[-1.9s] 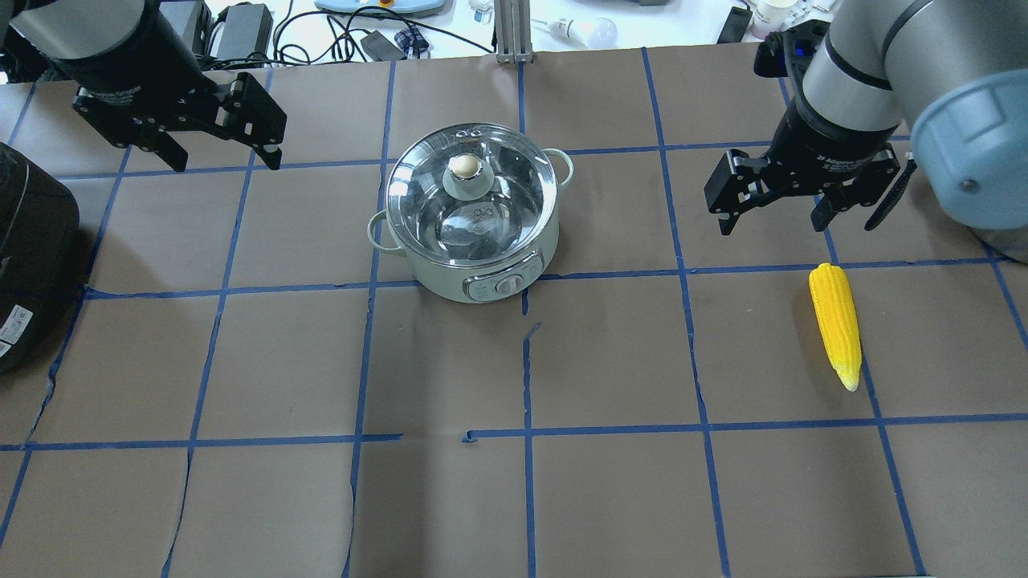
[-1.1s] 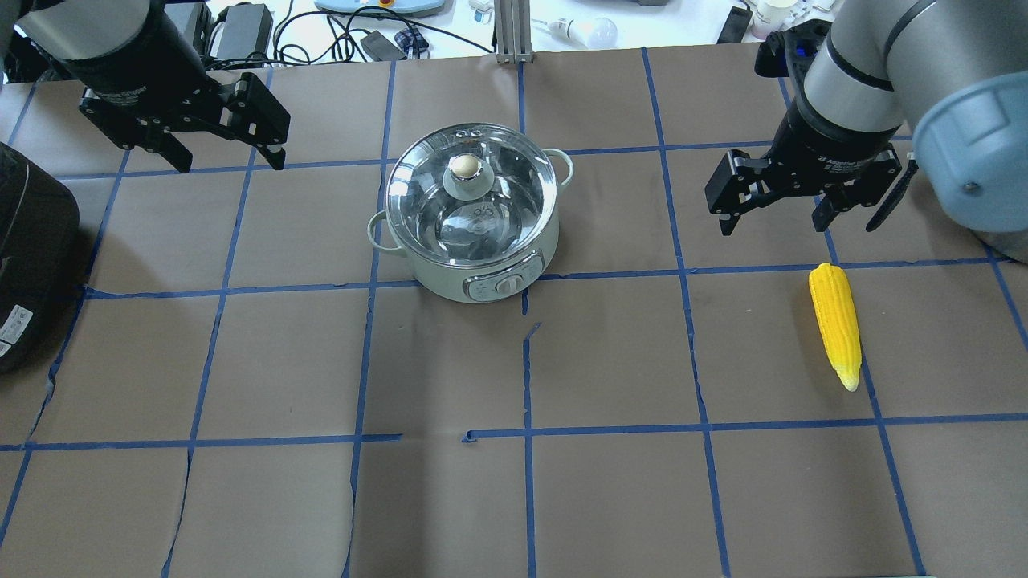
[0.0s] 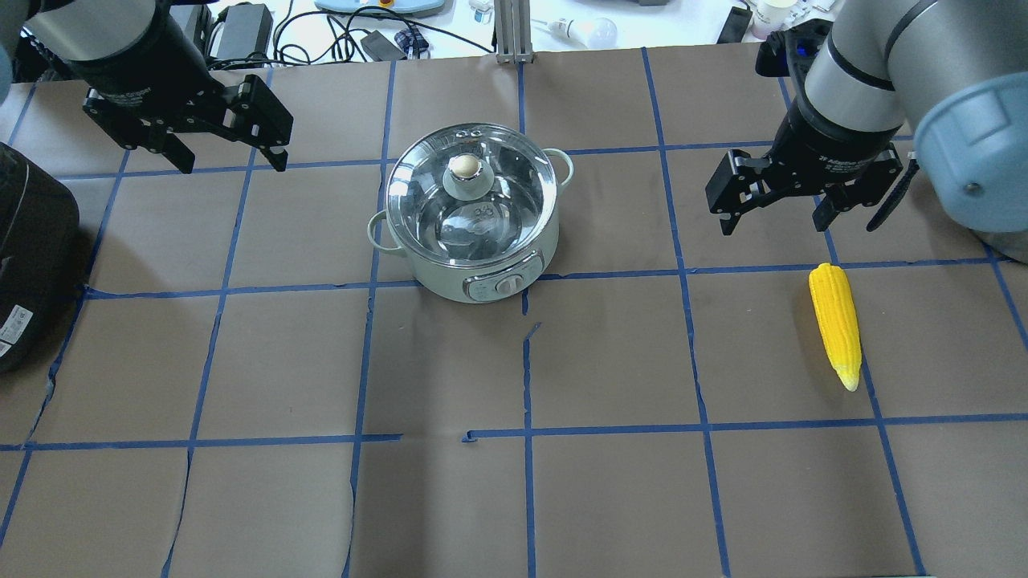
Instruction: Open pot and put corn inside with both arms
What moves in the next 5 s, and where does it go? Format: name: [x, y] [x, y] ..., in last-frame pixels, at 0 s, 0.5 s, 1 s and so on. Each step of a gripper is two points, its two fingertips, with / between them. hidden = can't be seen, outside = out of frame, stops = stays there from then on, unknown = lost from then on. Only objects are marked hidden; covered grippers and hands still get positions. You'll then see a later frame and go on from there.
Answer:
glass pot lid: [472, 193] [472, 193] [472, 193] [472, 193] [472, 193] [472, 193] [472, 193] [472, 193] [472, 193] [469, 193] [441, 176]
robot's left gripper: [196, 168]/[281, 165] [197, 168]/[282, 166] [193, 165]/[279, 163] [223, 135]/[309, 133] [364, 130]/[438, 123] [437, 160]/[502, 152] [439, 169]/[503, 163] [440, 175]/[501, 171] [441, 176]/[488, 173] [442, 175]/[486, 173] [443, 166]/[477, 164]
robot's right gripper: [727, 227]/[812, 225] [727, 228]/[811, 225] [727, 228]/[811, 225] [727, 228]/[811, 225] [733, 226]/[818, 223] [761, 222]/[848, 218] [851, 219]/[940, 226] [831, 250]/[908, 256] [800, 279]/[866, 279] [803, 286]/[867, 285] [810, 297]/[873, 300]

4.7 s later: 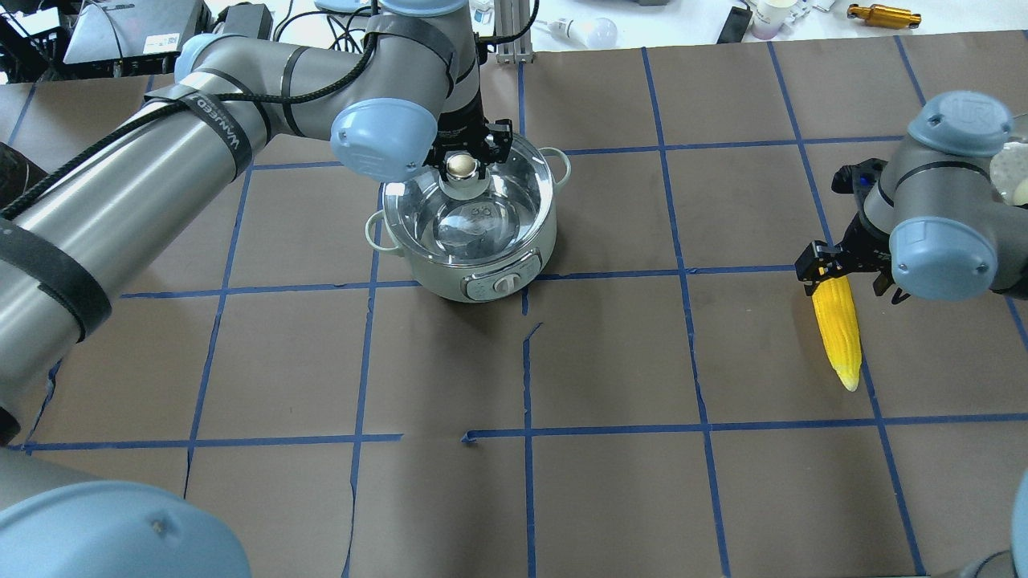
glass pot lid: [467, 193] [422, 165] [372, 139] [263, 160] [217, 207] [193, 259] [198, 267] [203, 275] [208, 281] [212, 285] [215, 287]
yellow corn cob: [835, 324] [835, 324] [836, 324] [845, 315] [833, 265] [778, 203] [714, 191] [650, 178] [588, 174] [528, 179] [485, 182]
robot's left gripper: [444, 174]/[483, 172] [432, 148]/[467, 144] [339, 115]/[378, 110] [221, 145]/[258, 141] [172, 207]/[205, 205] [171, 243]/[202, 241] [181, 254]/[211, 254] [184, 259]/[213, 259] [188, 265]/[219, 264] [172, 251]/[226, 252] [166, 219]/[227, 223]
robot's right gripper: [810, 290]/[873, 291] [807, 302]/[869, 306] [806, 309]/[860, 314] [825, 293]/[856, 296] [837, 227]/[868, 230] [761, 184]/[787, 187] [696, 168]/[723, 173] [631, 148]/[657, 155] [546, 140]/[572, 147] [491, 145]/[516, 151] [478, 153]/[502, 156]

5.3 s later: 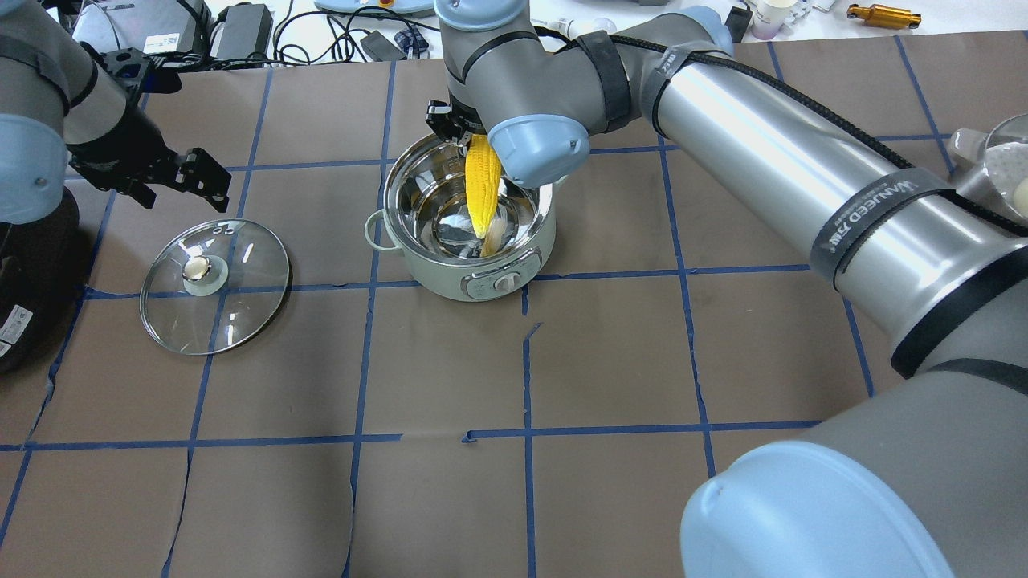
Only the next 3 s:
yellow corn cob: [482, 180] [473, 207] [488, 209] stops
robot's left gripper: [157, 204]/[224, 207] [162, 198]/[242, 197] [176, 205]/[261, 201] [192, 214]/[278, 211] [202, 215]/[290, 211] [192, 166]/[281, 160] [217, 135]/[304, 128]
robot's right gripper: [473, 151]/[500, 155] [455, 140]/[516, 150] [463, 129]/[526, 139] [562, 86]/[629, 96] [661, 91]/[736, 104] [704, 146]/[783, 154] [722, 158]/[806, 163]

